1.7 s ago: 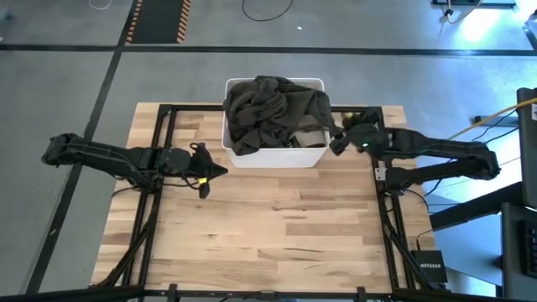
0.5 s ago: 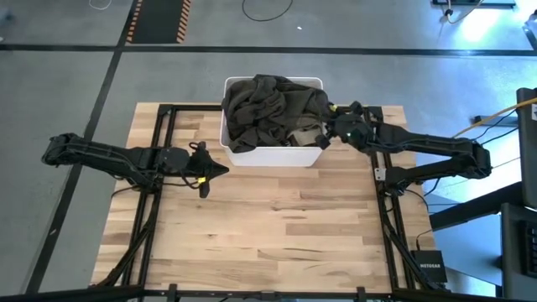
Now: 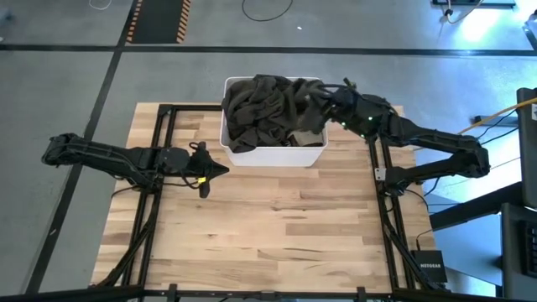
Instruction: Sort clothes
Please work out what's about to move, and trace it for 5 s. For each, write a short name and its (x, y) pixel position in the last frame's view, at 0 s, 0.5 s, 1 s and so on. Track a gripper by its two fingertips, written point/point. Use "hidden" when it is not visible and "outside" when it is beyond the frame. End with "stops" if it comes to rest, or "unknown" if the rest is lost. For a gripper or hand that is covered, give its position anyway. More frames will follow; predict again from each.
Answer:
robot's left gripper: (229, 169)/(229, 170) (229, 168)/(229, 168) (229, 166)/(229, 167) (214, 166)/(214, 166) (206, 168)/(206, 168) (207, 171)/(207, 171) (203, 173)/(203, 173) stops
robot's right gripper: (311, 94)/(311, 94) (292, 118)/(295, 115) (302, 127)/(307, 115) (314, 165)/(317, 152) (317, 178)/(317, 177) (318, 183)/(318, 183) (321, 176)/(321, 176) (324, 169)/(324, 169) (325, 168)/(325, 168) (326, 170)/(326, 170) (330, 169)/(330, 169)

